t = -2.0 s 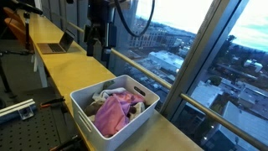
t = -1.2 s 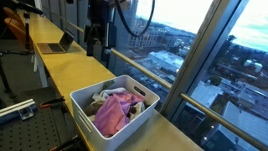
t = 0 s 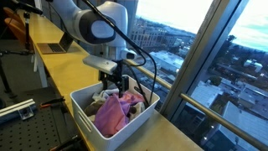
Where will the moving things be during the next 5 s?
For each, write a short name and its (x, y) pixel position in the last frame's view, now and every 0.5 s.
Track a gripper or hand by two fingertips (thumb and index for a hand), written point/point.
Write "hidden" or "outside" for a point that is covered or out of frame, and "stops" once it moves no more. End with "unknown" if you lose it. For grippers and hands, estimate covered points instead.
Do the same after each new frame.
pink-purple cloth: (115, 112) (115, 115) (115, 113) (113, 106) (106, 79) (93, 48) (84, 39) (86, 64) (86, 85) stops
gripper: (120, 97)/(106, 90) (115, 114)/(103, 106) (114, 117)/(106, 112) (107, 97)/(106, 97) (106, 64)/(105, 64) (96, 21)/(95, 21) (85, 23)/(83, 23) (87, 44)/(84, 44) (100, 49)/(89, 49) (126, 69)/(111, 68) (128, 95)/(113, 91)

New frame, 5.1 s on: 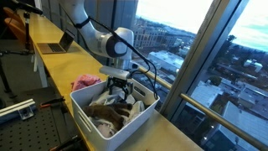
brown plush animal: (107, 114) (108, 114) (109, 114) (107, 114) (106, 113) (106, 113) (106, 113) (106, 114) (106, 116) (106, 112) (106, 92)
gripper: (125, 100)/(111, 95) (123, 114)/(111, 108) (120, 115)/(113, 111) (116, 107)/(116, 107) (118, 78)/(118, 78) (112, 60)/(110, 59) (115, 83)/(104, 81) (113, 116)/(98, 109) (110, 122)/(99, 115) (108, 118)/(103, 115) (109, 96)/(106, 95)

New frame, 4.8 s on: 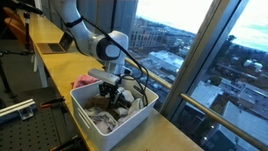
brown plush animal: (106, 104) (106, 74) (101, 40) (92, 24) (85, 21) (83, 23) (82, 26) (94, 41) (100, 58) (96, 64) hidden
white towel: (116, 107) (114, 100) (112, 85) (103, 70) (95, 61) (89, 60) (83, 57) (88, 65) (93, 72) (91, 74) (91, 75)
gripper: (109, 107)/(105, 105) (110, 77)/(107, 76) (105, 41)/(102, 41) (96, 26)/(92, 26) (89, 23)/(86, 23) (86, 25)/(83, 25) (85, 28)/(82, 28) (99, 42)/(96, 42) (103, 63)/(100, 63) (99, 66)/(93, 65) (107, 63)/(94, 60)

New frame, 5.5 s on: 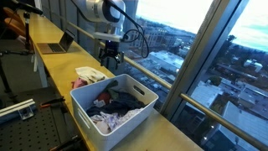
white plastic bin: (113, 110) (113, 110) (113, 110) (113, 110) (112, 110) (108, 110) (106, 110) stops
dark navy garment: (117, 106) (117, 106) (117, 106) (116, 107) (114, 107) (110, 103) (109, 90) (110, 64) (86, 45) (80, 48) (84, 55)
purple checkered cloth: (116, 119) (116, 119) (116, 119) (116, 119) (115, 118) (113, 115) (116, 102) (120, 76) (104, 60) (93, 59) (94, 64)
red plush radish with green leaves: (106, 96) (106, 96) (106, 96) (105, 96) (103, 97) (99, 96) (100, 92) (109, 89) (107, 102) (106, 104) (106, 104)
pale pink cloth: (105, 125) (105, 125) (105, 125) (105, 125) (104, 125) (102, 124) (100, 122) stops
human hand: (23, 42)/(26, 41) (35, 43)/(40, 42) (28, 47)/(32, 46) (16, 45)/(20, 44) outside outside outside outside outside outside outside
gripper: (116, 69)/(103, 66) (131, 77)/(117, 75) (138, 94)/(124, 90) (134, 110)/(121, 105) (127, 118)/(116, 113) (116, 111)/(112, 110) (118, 81)/(117, 80) (112, 45)/(111, 46) (90, 22)/(89, 23) (86, 29)/(85, 29) (94, 38)/(93, 38)

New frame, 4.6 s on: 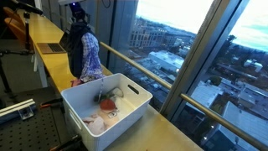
white plastic bin: (106, 110) (106, 110) (106, 110) (106, 110) (106, 110) (106, 110) (106, 110) (104, 108) (101, 105) stops
pink-purple cloth: (84, 85) (84, 85) (84, 85) (84, 85) (84, 85) (84, 85) (84, 85) (82, 84) (79, 82) stops
dark navy garment: (80, 49) (85, 56) (89, 68) (90, 72) (90, 72) (90, 72) (90, 72) (89, 71) (87, 70) stops
purple checkered cloth: (91, 60) (95, 65) (92, 76) (91, 79) (91, 79) (91, 79) (91, 79) (90, 78) stops
red plush radish with green leaves: (106, 104) (106, 104) (106, 104) (106, 104) (106, 104) (106, 104) (105, 102) (104, 86) (98, 63) (87, 53) (87, 60)
pale pink cloth: (100, 122) (100, 122) (100, 122) (100, 122) (100, 122) (100, 122) (100, 122) (100, 119) (100, 114) stops
small grey fabric piece: (115, 94) (115, 94) (115, 94) (115, 94) (115, 94) (115, 94) (115, 94) (112, 92) (109, 90) stops
gripper: (87, 31)/(86, 31) (97, 42)/(96, 42) (101, 57)/(97, 58) (112, 58)/(101, 59) (127, 79)/(113, 77) (118, 102)/(105, 98) (112, 109)/(102, 105) (111, 90)/(108, 89) (101, 59)/(98, 59) (92, 55)/(90, 55) (94, 63)/(86, 63)

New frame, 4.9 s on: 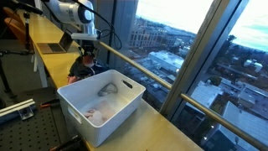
white plastic bin: (100, 105) (100, 105) (100, 105) (100, 105) (100, 105) (100, 105) (100, 106) (100, 106) (106, 108) (120, 111) (129, 113)
red plush radish with green leaves: (87, 60) (88, 61) (89, 62) (94, 63) (88, 64) (78, 76) (68, 87) stops
pale pink cloth: (99, 114) (99, 114) (99, 114) (99, 114) (99, 114) (99, 115) (99, 115) (99, 115) (104, 118) (123, 120) (134, 121)
small grey fabric piece: (108, 90) (108, 90) (108, 90) (108, 90) (108, 90) (108, 90) (108, 90) (108, 90) (112, 92) (119, 93) (124, 95)
gripper: (93, 62)/(87, 62) (98, 61)/(86, 61) (101, 63)/(89, 62) (108, 61)/(95, 60) (112, 59)/(99, 58) (107, 79)/(94, 76) (100, 85)/(87, 81) (96, 85)/(84, 82) (96, 87)/(91, 86) (105, 90)/(104, 90) (114, 94)/(113, 94)

